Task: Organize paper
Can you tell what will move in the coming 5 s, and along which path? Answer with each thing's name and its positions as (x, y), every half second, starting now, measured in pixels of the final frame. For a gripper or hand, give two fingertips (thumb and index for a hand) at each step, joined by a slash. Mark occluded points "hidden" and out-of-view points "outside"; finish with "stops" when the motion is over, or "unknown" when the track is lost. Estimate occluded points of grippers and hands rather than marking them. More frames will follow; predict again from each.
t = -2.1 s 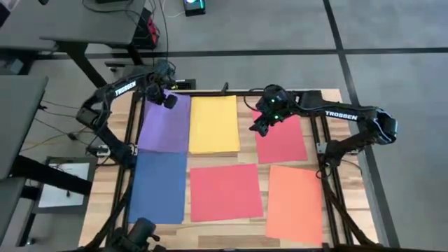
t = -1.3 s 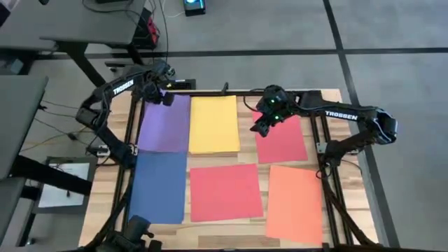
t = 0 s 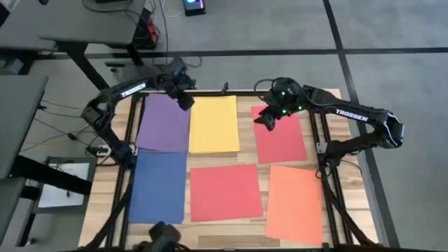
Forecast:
left gripper: (176, 97)/(183, 93) (179, 102)/(187, 101) (182, 107)/(189, 107) (182, 108)/(187, 108) (180, 113)/(183, 113) (178, 112)/(182, 112) (183, 104)/(187, 102) (201, 125)/(205, 124) (214, 163)/(218, 162) (219, 181)/(222, 181) (220, 181)/(222, 180)
right gripper: (253, 120)/(255, 122) (254, 123)/(256, 125) (255, 125)/(257, 127) (255, 125)/(257, 128) (255, 127)/(257, 129) (255, 127)/(258, 129) (262, 133)/(264, 135) (259, 154)/(261, 156) (259, 167)/(262, 169) (254, 172)/(257, 175) (250, 174)/(253, 177)

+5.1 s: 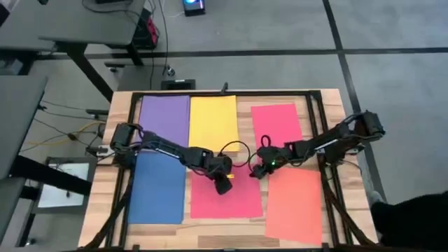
right gripper: (249, 174)/(252, 177) (251, 185)/(252, 190) (251, 181)/(251, 185) (250, 176)/(251, 181) (246, 179)/(246, 183) (240, 180)/(242, 183) (247, 172)/(249, 174) (252, 174)/(255, 177) (251, 176)/(253, 178) stops
hand on the left: outside (390, 208)/(384, 218) (381, 167)/(375, 175) (373, 127)/(366, 133) (352, 107)/(356, 113) outside outside outside outside outside outside
hand on the right: outside (430, 124)/(429, 120) (398, 86)/(399, 89) (365, 49)/(368, 57) outside (246, 24)/(249, 34) outside outside outside outside outside

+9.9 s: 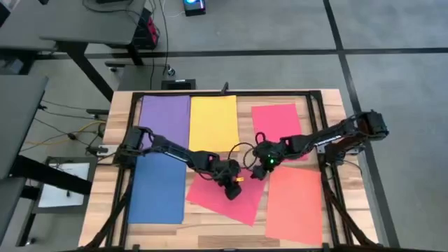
left gripper: (224, 183)/(227, 182) (224, 183)/(227, 182) (224, 183)/(227, 182) (224, 183)/(227, 182) (224, 183)/(227, 182) (224, 183)/(227, 182) (222, 183)/(225, 182) (222, 180)/(225, 180) (223, 194)/(226, 193) (227, 208)/(230, 208) (224, 215)/(226, 215)
right gripper: (250, 176)/(252, 178) (250, 175)/(253, 178) (248, 179)/(250, 181) (246, 179)/(248, 181) (244, 178)/(247, 181) (244, 177)/(246, 179) (248, 177)/(250, 179) (246, 176)/(248, 179) (255, 182)/(257, 185) (260, 191)/(263, 194) (261, 183)/(265, 186)

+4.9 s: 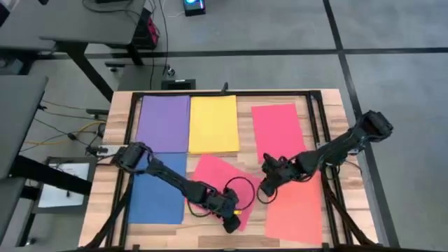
red paper sheet: (224, 192) (225, 196) (225, 196) (225, 196) (225, 196) (225, 197) (225, 202) stops
left gripper: (225, 213)/(227, 213) (221, 219)/(224, 219) (221, 219)/(224, 219) (221, 219)/(224, 219) (221, 220)/(224, 220) (221, 220)/(224, 220) (218, 226)/(221, 226) (220, 223)/(223, 223) (219, 224)/(222, 224) (219, 223)/(221, 223) (217, 218)/(220, 218)
right gripper: (260, 183)/(263, 186) (263, 183)/(268, 185) (263, 188)/(269, 189) (263, 189)/(268, 190) (263, 190)/(268, 191) (263, 191)/(267, 192) (263, 192)/(267, 193) (261, 194)/(265, 194) (259, 197)/(263, 198) (258, 198)/(262, 199) (256, 203)/(259, 204)

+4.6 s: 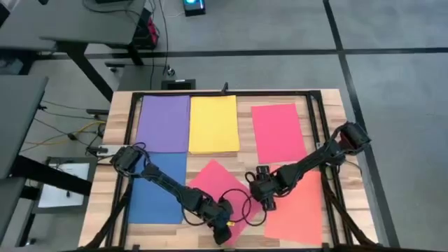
left gripper: (218, 223)/(221, 223) (217, 217)/(219, 217) (215, 210)/(218, 210) stops
right gripper: (258, 198)/(262, 199) (255, 205)/(258, 206) (251, 211)/(254, 213) (247, 216)/(249, 219) (239, 217)/(242, 219) (232, 218)/(234, 220) (232, 211)/(233, 213) (233, 204)/(234, 206) (232, 204)/(233, 206) (228, 212)/(229, 214) (230, 206)/(231, 208)

